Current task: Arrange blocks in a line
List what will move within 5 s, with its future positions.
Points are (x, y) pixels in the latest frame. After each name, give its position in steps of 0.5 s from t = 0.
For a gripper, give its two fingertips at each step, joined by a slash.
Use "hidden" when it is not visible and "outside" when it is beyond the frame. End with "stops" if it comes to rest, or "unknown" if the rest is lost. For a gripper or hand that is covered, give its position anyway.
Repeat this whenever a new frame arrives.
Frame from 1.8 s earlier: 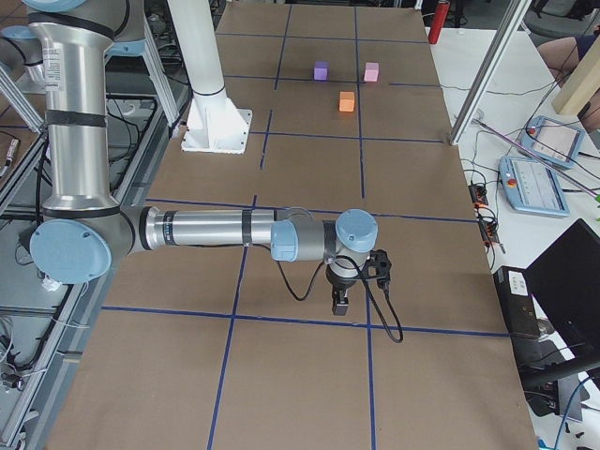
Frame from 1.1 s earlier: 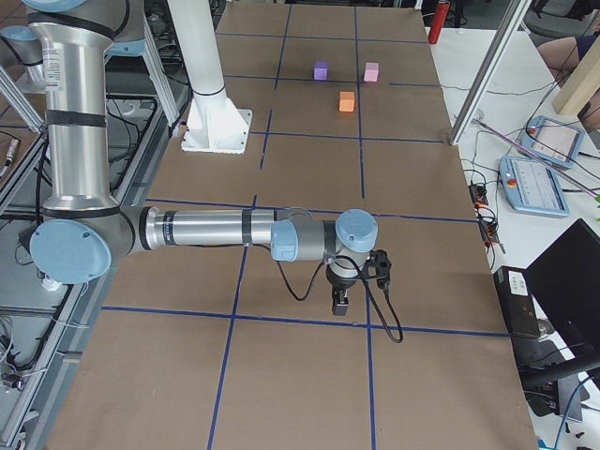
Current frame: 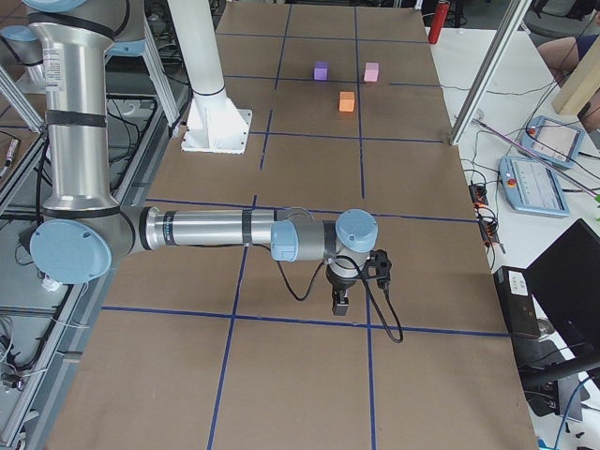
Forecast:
orange block: (347, 101) (347, 101) (347, 101) (347, 101) (347, 101) (347, 101) (347, 101) (347, 101) (347, 101) (350, 95) (356, 79)
right gripper: outside (358, 37)/(358, 29) (354, 56)/(354, 47) (349, 77)/(349, 67) (345, 94)/(345, 84) (345, 98)/(345, 88) (344, 103)/(345, 93) (344, 105)/(345, 95) (345, 106)/(346, 97) (349, 100)/(349, 91) (355, 84)/(355, 76)

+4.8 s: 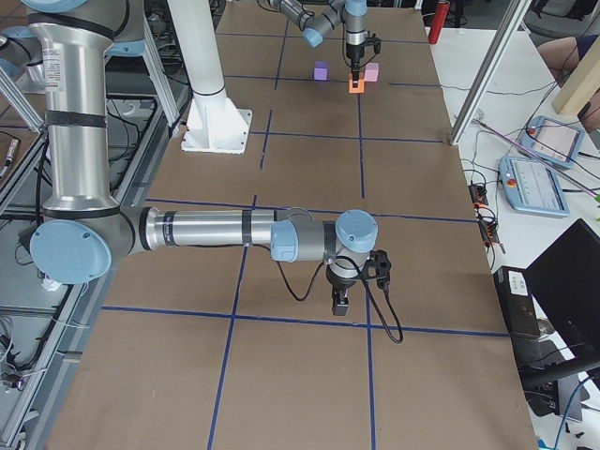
orange block: (356, 83) (355, 70) (354, 56) (352, 55) (350, 62) (347, 69) stops
right gripper: (355, 88)/(355, 80) (354, 74)/(355, 66) (353, 60)/(354, 53) (351, 59)/(352, 51) (349, 66)/(349, 58) (346, 73)/(346, 66) (345, 75)/(346, 67) (345, 73)/(346, 64) (344, 71)/(345, 62) (345, 66)/(346, 57) (351, 45)/(351, 37)

